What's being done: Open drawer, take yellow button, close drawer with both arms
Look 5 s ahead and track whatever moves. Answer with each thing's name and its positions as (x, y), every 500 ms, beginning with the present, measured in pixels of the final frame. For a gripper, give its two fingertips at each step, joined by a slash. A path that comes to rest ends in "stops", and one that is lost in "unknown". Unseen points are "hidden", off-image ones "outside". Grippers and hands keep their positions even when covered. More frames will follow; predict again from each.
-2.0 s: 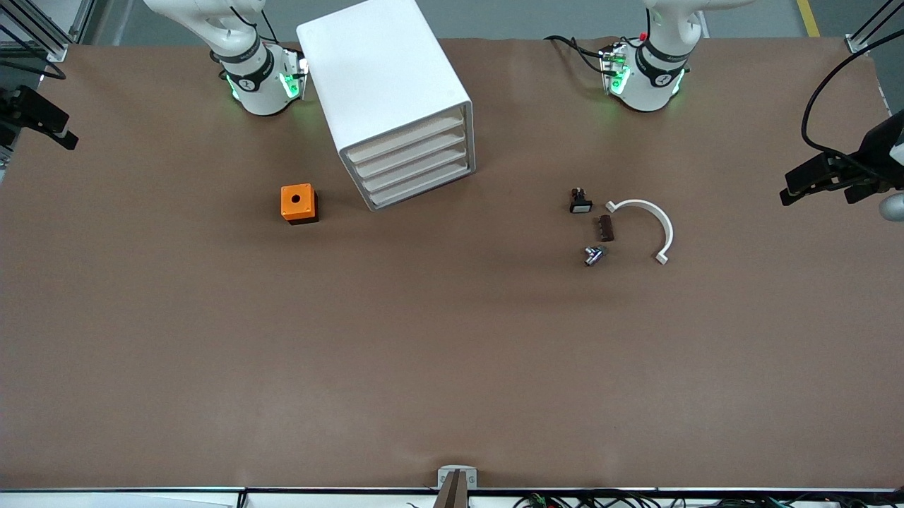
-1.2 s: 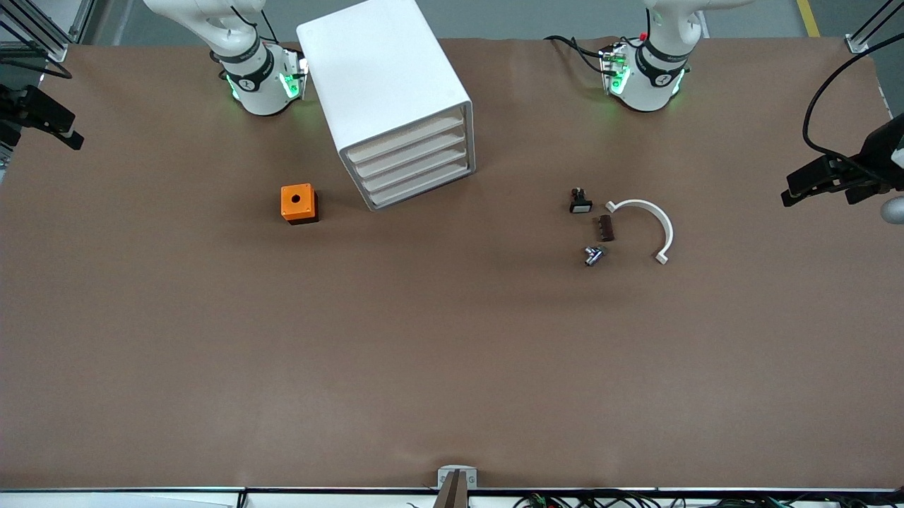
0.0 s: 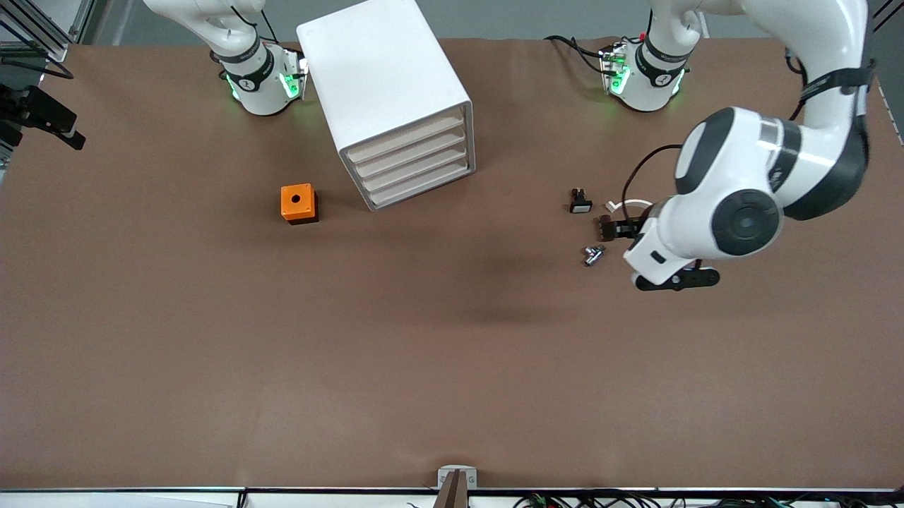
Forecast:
white drawer: (384, 86) (384, 86) (384, 86) (384, 86) (384, 86) (384, 86) (384, 86) (384, 86) (384, 86) (386, 92) (402, 125)
robot's left gripper: (616, 228)/(664, 223) (564, 225)/(606, 211) (521, 219)/(555, 196) (475, 204)/(498, 171) (448, 187)/(455, 150) (446, 160)/(449, 134) (445, 135)/(447, 116) (441, 123)/(442, 112) (438, 114)/(438, 109) (440, 118)/(440, 115) (456, 144)/(457, 141)
robot's right gripper: (22, 141)/(81, 145) (25, 142)/(84, 144) (25, 142)/(84, 145) (25, 142)/(83, 144) (25, 142)/(83, 144) (24, 142)/(83, 145) (34, 155)/(91, 157) (64, 209)/(119, 212) (78, 217)/(131, 226) (136, 208)/(181, 229) (228, 190)/(269, 217)

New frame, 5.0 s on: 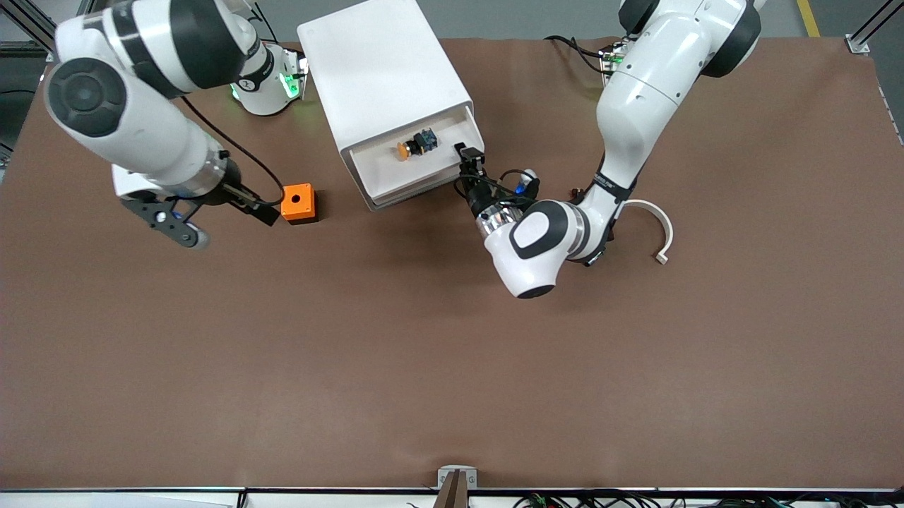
white drawer: (403, 126) (408, 140) (414, 151) stops
yellow push button with black body: (418, 144) (424, 157) (429, 168) (431, 170) (431, 171) (431, 171) (361, 200) (285, 232) (210, 264) (156, 292) (160, 309)
robot's left gripper: (457, 145)/(457, 141) (466, 158)/(466, 154) (473, 168)/(474, 164) (472, 190)/(479, 170) (468, 219)/(493, 184) (467, 239)/(497, 209) (471, 258)/(505, 233) (474, 265)/(512, 244) (464, 263)/(504, 245) (448, 249)/(487, 231) (435, 229)/(473, 212)
robot's right gripper: (229, 190)/(270, 217) (306, 180)/(341, 210) (368, 161)/(398, 193) (414, 152)/(440, 184) (420, 154)/(445, 185) (424, 163)/(440, 183) (423, 169)/(434, 183) (334, 205)/(349, 218) (209, 255)/(227, 262) (152, 286)/(170, 289) (155, 305)/(173, 305)

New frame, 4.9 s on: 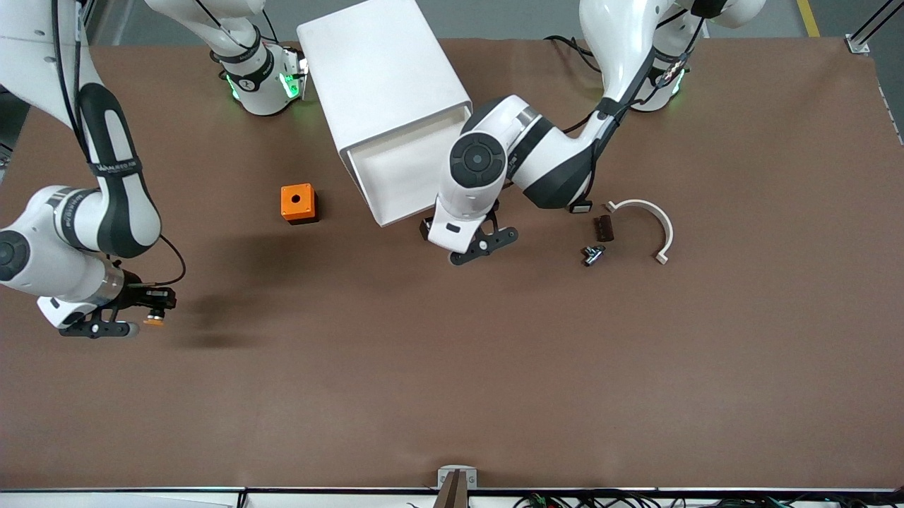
white drawer: (415, 154) (411, 145) (400, 122) (390, 98) (385, 87) stops
yellow push button with black body: (158, 308) (172, 316) stops
robot's left gripper: (437, 232)/(475, 215) (421, 209)/(459, 192) (407, 189)/(443, 170) (395, 170)/(430, 149) (392, 160)/(425, 139) (392, 166)/(426, 144) (451, 202)/(492, 178) (601, 179)/(651, 168) (742, 184)/(796, 185) (778, 188)/(837, 189) (797, 193)/(859, 193)
robot's right gripper: (153, 304)/(170, 303) (164, 313)/(181, 312) (160, 313)/(183, 312) (149, 316)/(188, 313) (139, 284)/(182, 284) (77, 238)/(129, 239) (65, 229)/(118, 229) (53, 233)/(108, 233) (27, 214)/(86, 214) (15, 177)/(75, 177) (28, 155)/(86, 154)

